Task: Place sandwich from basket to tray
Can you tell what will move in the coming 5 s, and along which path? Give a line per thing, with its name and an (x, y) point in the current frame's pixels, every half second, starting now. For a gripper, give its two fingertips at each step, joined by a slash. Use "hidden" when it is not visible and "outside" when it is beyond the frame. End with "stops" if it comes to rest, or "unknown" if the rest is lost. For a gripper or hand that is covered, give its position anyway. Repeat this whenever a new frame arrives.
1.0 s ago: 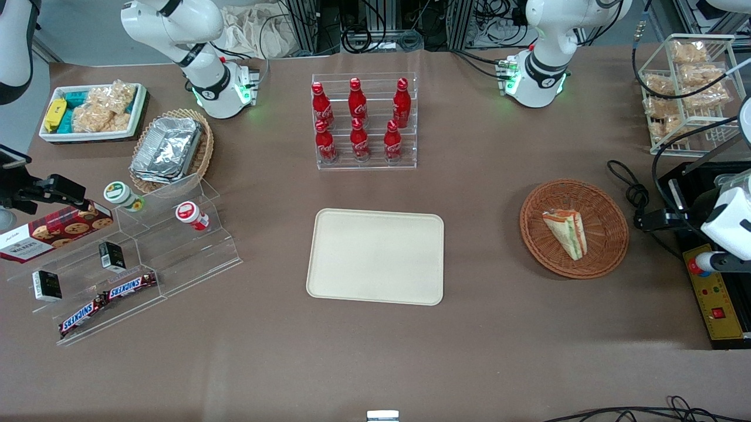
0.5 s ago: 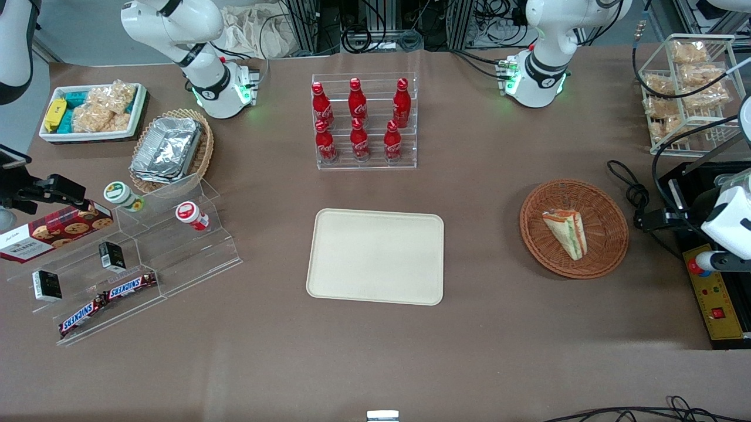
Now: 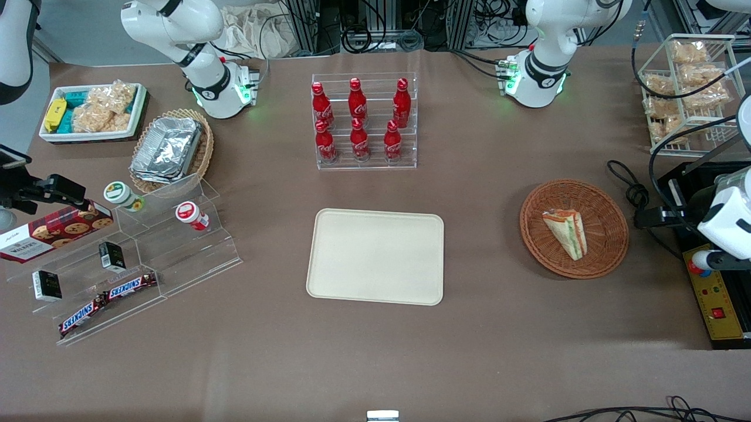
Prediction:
wrapped triangular sandwich: (567, 231) (567, 231) (567, 231) (567, 231) (567, 231) (567, 231) (570, 229) (576, 222) (513, 233) hidden hidden
gripper: (641, 229)/(688, 227) (618, 220)/(661, 219) (588, 226)/(625, 221) (572, 239)/(602, 225) (561, 239)/(588, 224) (563, 234)/(578, 226) (572, 228)/(580, 224) (584, 218)/(590, 216) (511, 228)/(517, 228) (446, 238)/(452, 238) (430, 253)/(436, 253)

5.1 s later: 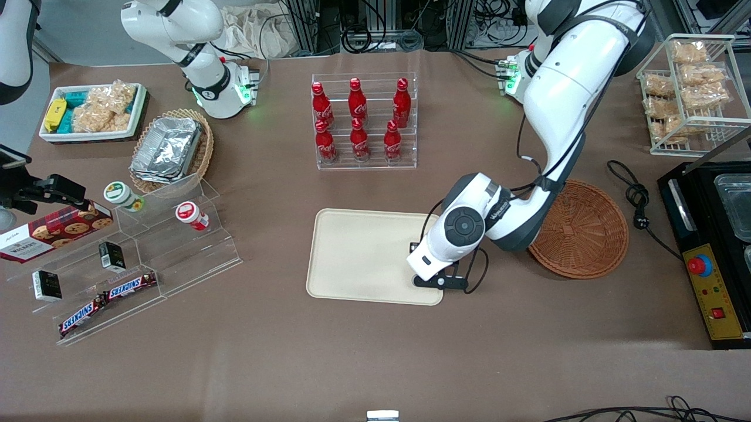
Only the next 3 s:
gripper: (428, 258)/(433, 258) (417, 258)/(432, 259) (418, 258)/(452, 258) (479, 262)/(517, 258) (583, 248)/(627, 243) (606, 243)/(652, 240) (634, 236)/(681, 232)

